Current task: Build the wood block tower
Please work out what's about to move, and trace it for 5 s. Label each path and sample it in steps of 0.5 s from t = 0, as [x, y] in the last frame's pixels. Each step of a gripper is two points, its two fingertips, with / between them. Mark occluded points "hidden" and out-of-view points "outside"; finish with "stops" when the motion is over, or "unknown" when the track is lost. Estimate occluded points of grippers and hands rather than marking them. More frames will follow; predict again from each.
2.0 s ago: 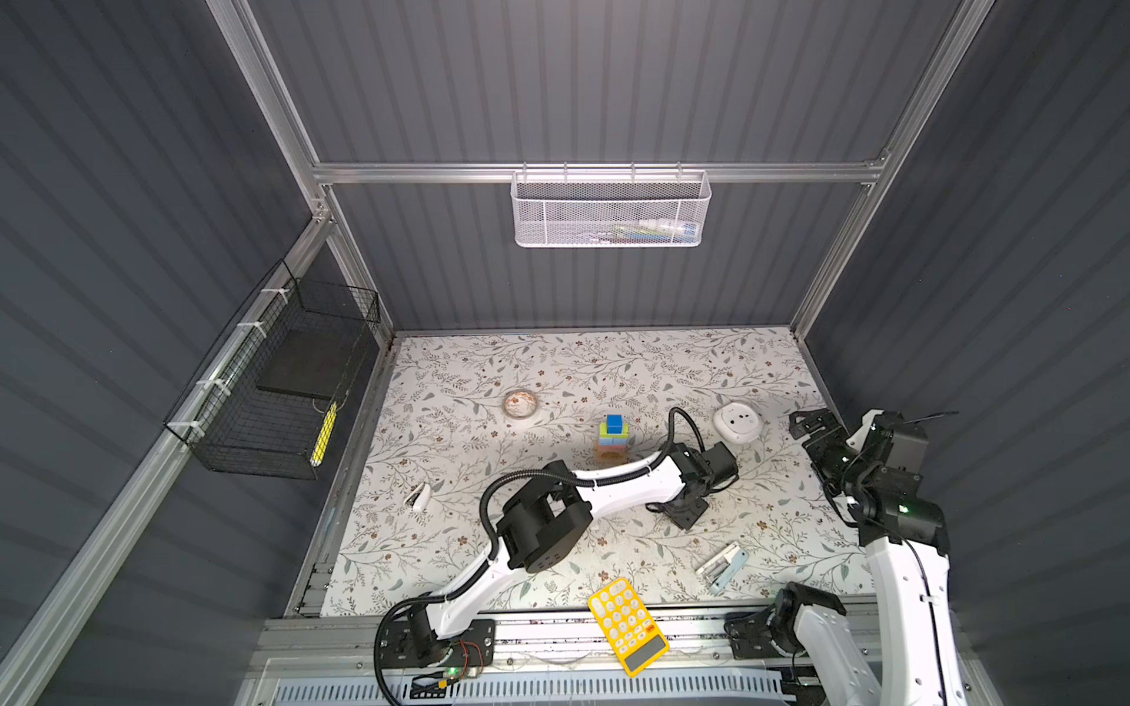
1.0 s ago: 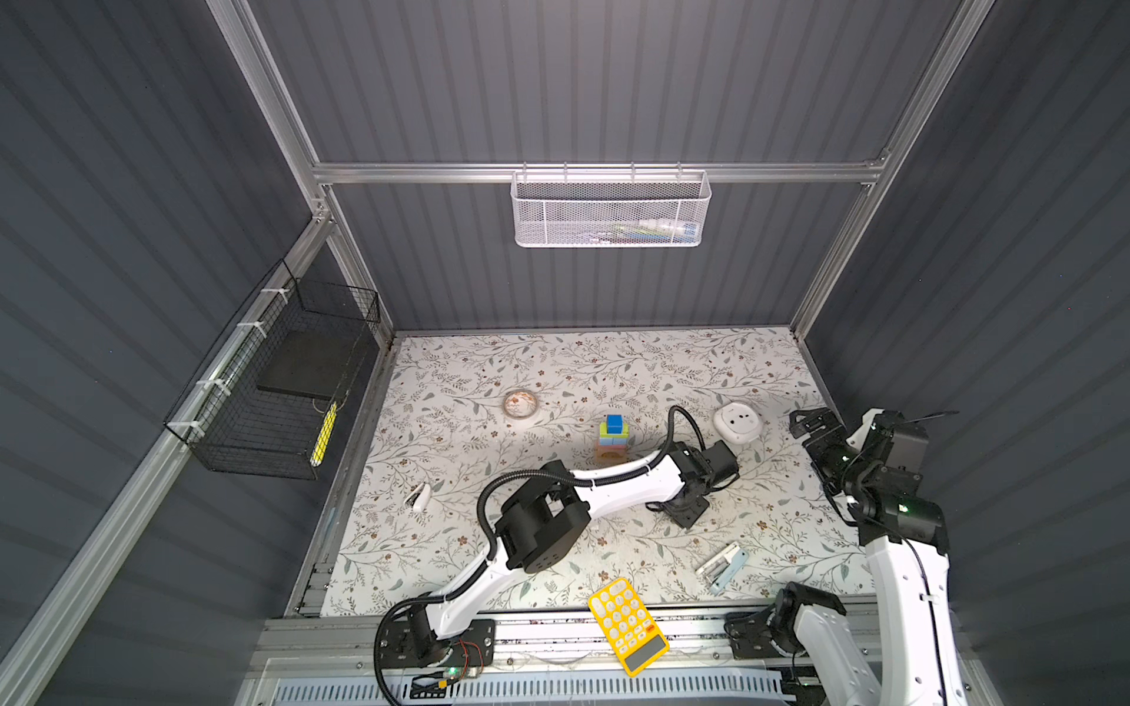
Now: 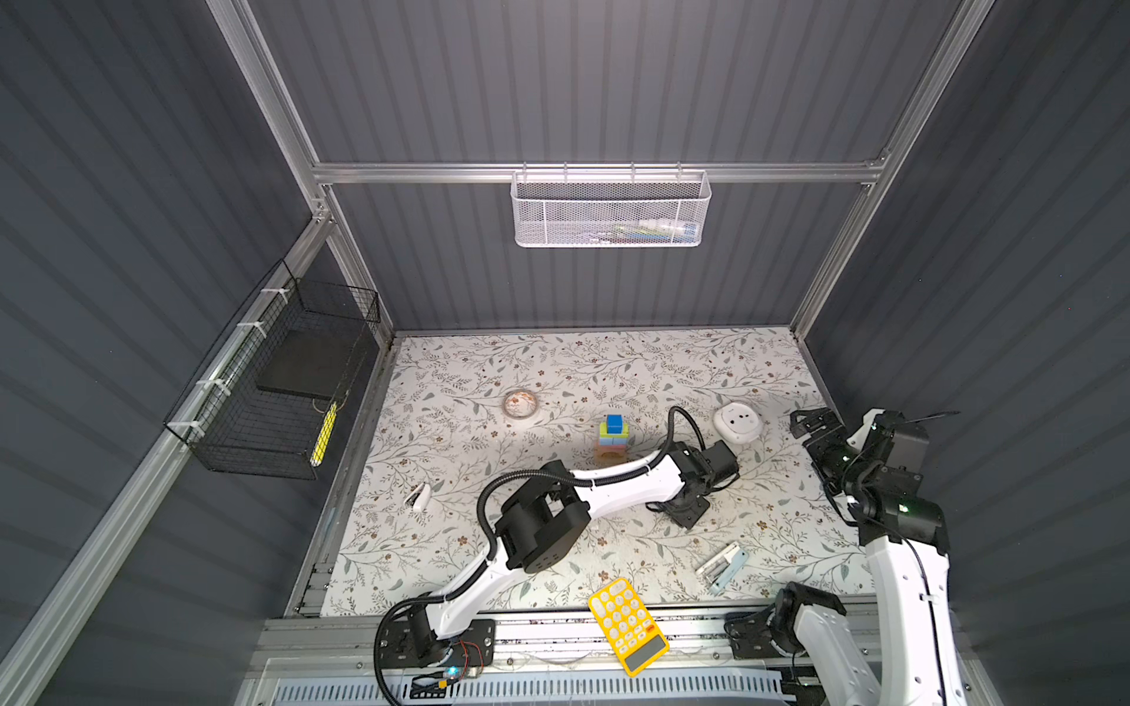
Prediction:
robot's left gripper: [672, 508]/[682, 517] [677, 502]/[687, 511] [678, 486]/[689, 495] [655, 446]/[667, 455] [622, 425]/[635, 433] [608, 416]/[621, 423] stops

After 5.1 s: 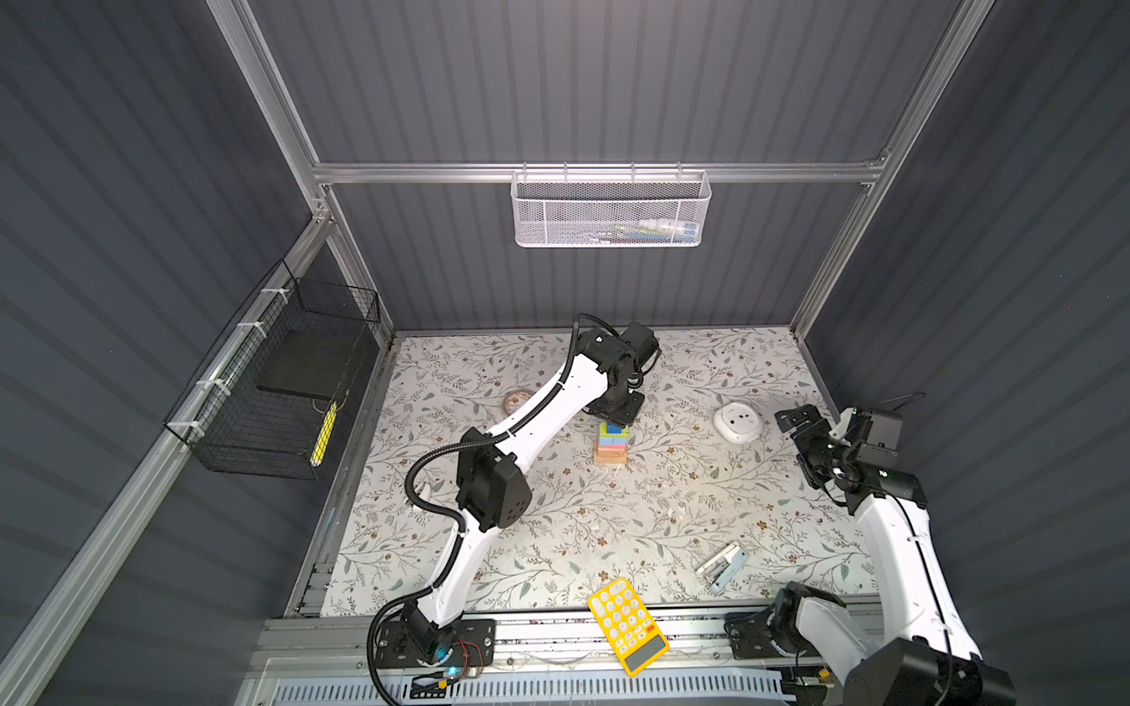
robot's left gripper: [610, 418]/[622, 424] [609, 418]/[623, 424] [608, 417]/[625, 424] [603, 414]/[629, 425] [601, 414]/[625, 425] [601, 412]/[623, 423] [601, 412]/[623, 423] [600, 413]/[623, 424] [599, 412]/[622, 424] [598, 410]/[625, 424] [595, 401]/[635, 420]

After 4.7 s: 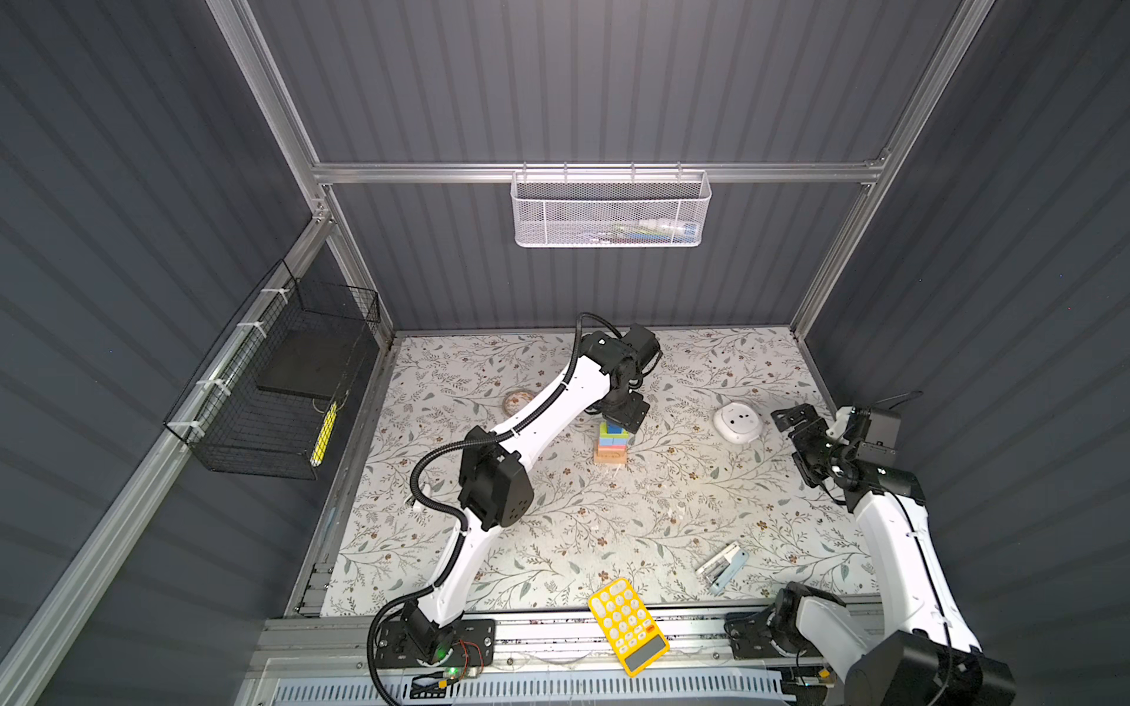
robot's left gripper: [594, 408]/[630, 426] [594, 386]/[637, 405] [552, 362]/[601, 379] [457, 392]/[504, 387] [398, 434]/[439, 414] [417, 440]/[455, 425] [436, 439]/[476, 434] [445, 428]/[484, 427] stops
robot's right gripper: [774, 414]/[793, 453] [770, 413]/[789, 452] [772, 397]/[791, 434] [773, 388]/[808, 416] [752, 407]/[794, 425] [747, 405]/[789, 419] [747, 415]/[790, 426] [736, 415]/[778, 421] stops

